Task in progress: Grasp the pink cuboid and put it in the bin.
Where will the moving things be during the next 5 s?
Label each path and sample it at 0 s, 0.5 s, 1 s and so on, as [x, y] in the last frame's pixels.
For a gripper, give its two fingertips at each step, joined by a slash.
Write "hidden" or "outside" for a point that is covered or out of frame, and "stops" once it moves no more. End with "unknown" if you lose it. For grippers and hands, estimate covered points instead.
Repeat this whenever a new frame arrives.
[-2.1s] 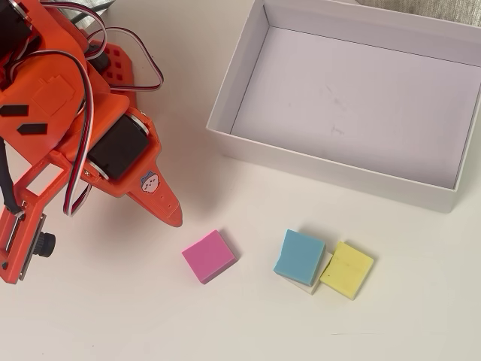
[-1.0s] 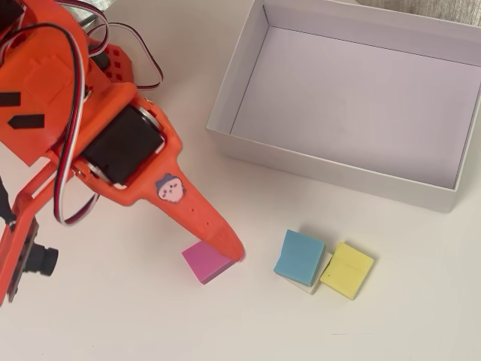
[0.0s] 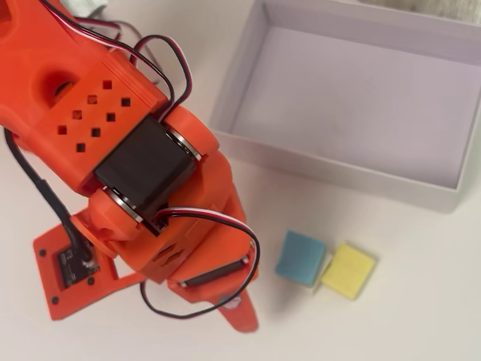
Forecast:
pink cuboid: hidden hidden [209, 256] hidden hidden hidden [288, 97] [293, 126] stops
orange robot gripper: [252, 330]/[243, 320] [242, 311]/[224, 297] [232, 291]/[205, 274] [226, 275]/[200, 273] [219, 259]/[195, 272] [256, 188]/[227, 201] [292, 117]/[259, 129] [358, 52]/[277, 110] [284, 109]/[251, 178] [201, 202]/[198, 224] [187, 223]/[184, 221]

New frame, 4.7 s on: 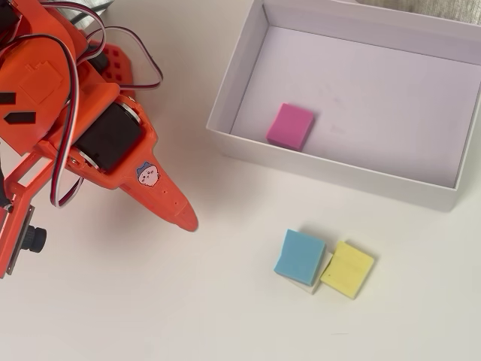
orange robot gripper: [195, 229]/[192, 226] [182, 219]/[179, 217] stops

